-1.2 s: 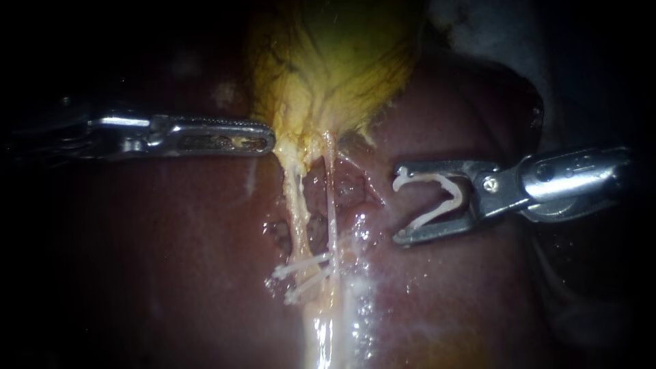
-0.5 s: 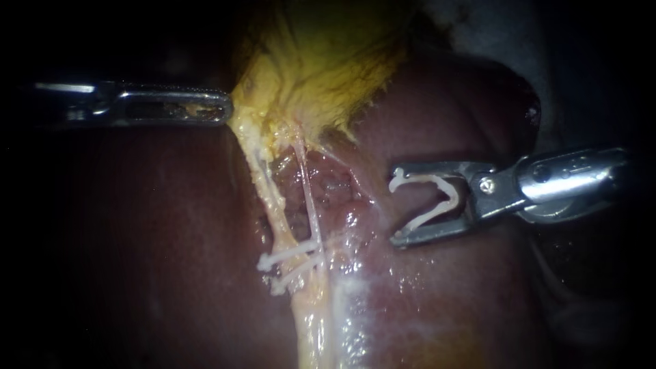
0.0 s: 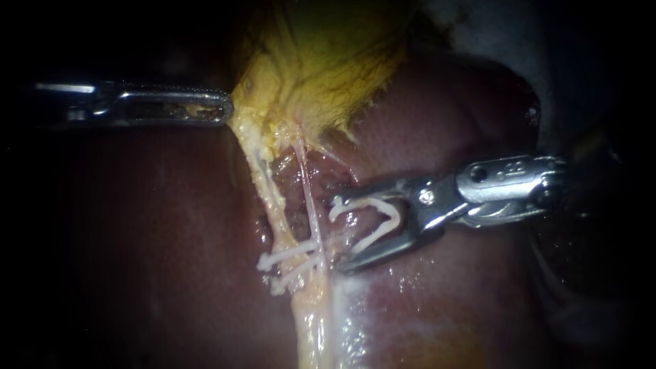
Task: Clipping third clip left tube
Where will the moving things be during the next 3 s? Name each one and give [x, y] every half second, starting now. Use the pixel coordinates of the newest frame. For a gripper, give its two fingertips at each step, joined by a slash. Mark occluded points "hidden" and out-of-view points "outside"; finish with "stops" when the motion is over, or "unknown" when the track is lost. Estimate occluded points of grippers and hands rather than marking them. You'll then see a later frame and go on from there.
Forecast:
white surgical clip: [367, 221] [328, 228] [319, 229] [285, 233] [269, 222] [270, 214] [266, 217]
right gripper: [332, 200]/[336, 269] [295, 209]/[302, 272] [288, 212]/[294, 263] [254, 218]/[262, 263] [236, 210]/[242, 248] [234, 210]/[239, 234] [232, 218]/[235, 232]

